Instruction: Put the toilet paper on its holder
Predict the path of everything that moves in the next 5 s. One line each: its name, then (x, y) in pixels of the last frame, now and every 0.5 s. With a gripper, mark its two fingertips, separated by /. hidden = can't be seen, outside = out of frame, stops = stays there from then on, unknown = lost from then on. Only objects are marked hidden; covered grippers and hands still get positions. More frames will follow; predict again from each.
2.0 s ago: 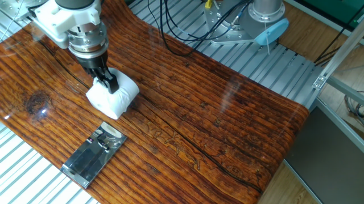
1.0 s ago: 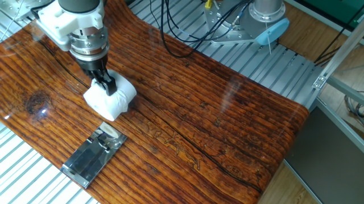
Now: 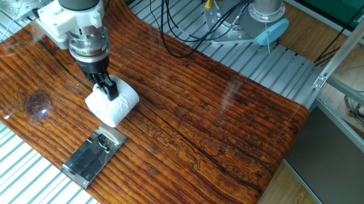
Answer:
white toilet paper roll: (113, 101) (113, 103) (114, 110) (112, 114) (111, 114) (109, 115) (107, 119) (105, 122) (105, 122) (105, 122) (93, 129)
gripper: (100, 91)/(100, 91) (101, 93)/(101, 93) (102, 100)/(102, 100) (100, 106)/(100, 106) (99, 105)/(99, 105) (99, 103)/(98, 103) (97, 107)/(97, 107) (93, 113)/(92, 112) (85, 117)/(85, 117) (81, 122)/(80, 121) (77, 121)/(77, 120)

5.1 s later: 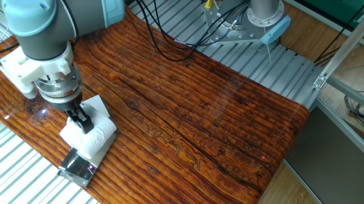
white toilet paper roll: (89, 131) (89, 131) (89, 131) (89, 131) (86, 137) (82, 143) (77, 148) (76, 150) (76, 150) (82, 149) (84, 149)
metal toilet paper holder: (89, 154) (88, 154) (88, 154) (88, 154) (89, 154) (89, 154) (89, 154) (89, 154) (89, 154) (91, 159) (92, 160)
gripper: (76, 121)/(76, 121) (76, 122)/(75, 121) (77, 123)/(77, 123) (77, 124)/(77, 124) (74, 128)/(74, 128) (68, 132)/(68, 132) (61, 140)/(61, 139) (59, 148)/(58, 147) (67, 146)/(54, 137) (69, 139)/(56, 131) (66, 129)/(57, 123)

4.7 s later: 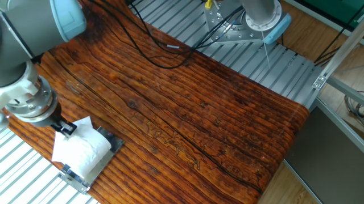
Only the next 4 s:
gripper: (69, 135)/(56, 127) (65, 124)/(57, 118) (70, 112)/(69, 111) (84, 114)/(84, 114) (94, 123)/(94, 123) (94, 132)/(93, 132) (93, 130)/(92, 130) (95, 116)/(95, 115) (97, 110)/(97, 110)

